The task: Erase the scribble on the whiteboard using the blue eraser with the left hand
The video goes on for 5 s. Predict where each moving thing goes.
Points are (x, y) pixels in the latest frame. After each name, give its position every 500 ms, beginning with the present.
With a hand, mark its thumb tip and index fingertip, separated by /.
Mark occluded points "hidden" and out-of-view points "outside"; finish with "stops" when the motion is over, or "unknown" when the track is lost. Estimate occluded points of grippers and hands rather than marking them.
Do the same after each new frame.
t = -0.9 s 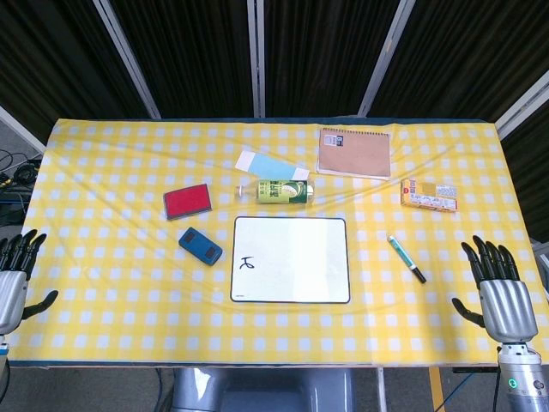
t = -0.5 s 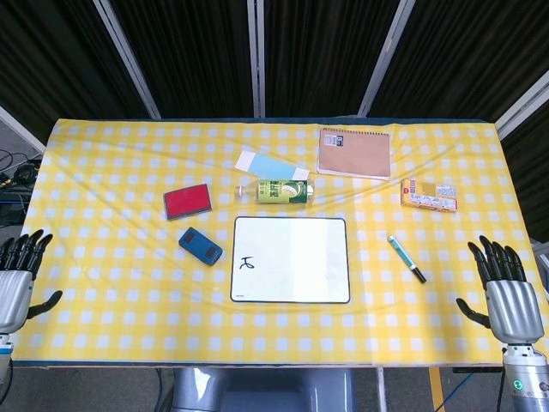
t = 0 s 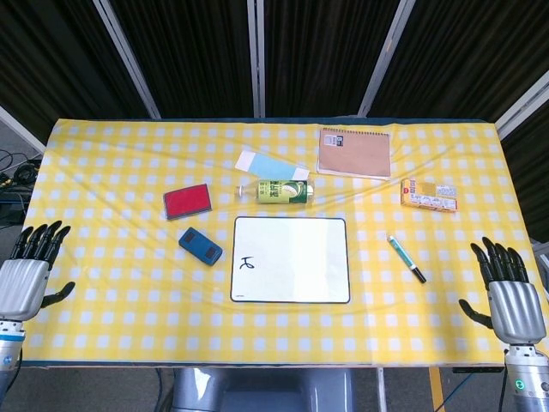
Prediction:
blue eraser: (201, 246) (201, 246) (201, 246) (201, 246) (201, 246) (201, 246) (214, 245) (247, 260) (266, 272) (252, 263) (259, 270)
left robot hand: (74, 283)/(70, 227) (115, 258)/(135, 212) (148, 256)/(171, 220) (175, 256)/(200, 226) (187, 258)/(212, 229) (192, 257)/(215, 232) (208, 256)/(227, 232) (240, 269)/(258, 246) (259, 280)/(278, 258) (246, 272)/(264, 250) (253, 278)/(271, 257)
right robot hand: (460, 300)/(471, 244) (464, 294)/(479, 238) (470, 292)/(490, 236) (477, 290)/(502, 233) (481, 289)/(508, 232) (480, 288)/(507, 231) (479, 288)/(508, 231) (485, 286)/(515, 230) (489, 286)/(521, 230) (485, 287)/(515, 230) (482, 287)/(512, 230)

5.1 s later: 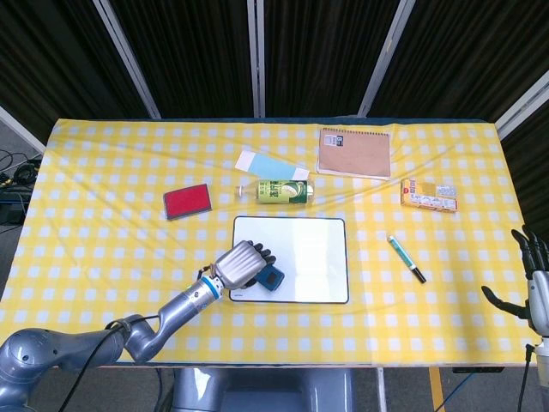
blue eraser: (262, 272) (262, 274) (255, 266) (270, 270) (265, 263) (262, 262) (275, 278) (257, 276) (220, 250) (206, 248) (200, 248)
left robot hand: (256, 281)/(274, 260) (256, 282)/(274, 262) (248, 275)/(266, 254) (263, 278)/(283, 257) (258, 271)/(276, 250) (255, 270)/(273, 249) (268, 286)/(287, 265) (250, 284)/(268, 263) (214, 261)/(228, 234) (196, 260)/(210, 226) (179, 261)/(190, 216)
right robot hand: (482, 287)/(512, 230) (486, 288)/(518, 231) (484, 287)/(515, 231) (488, 286)/(521, 229) (489, 287)/(522, 230) (484, 286)/(516, 229) (486, 287)/(519, 229) (486, 287)/(520, 230) (481, 288)/(513, 230) (478, 288)/(509, 231) (475, 291)/(501, 234)

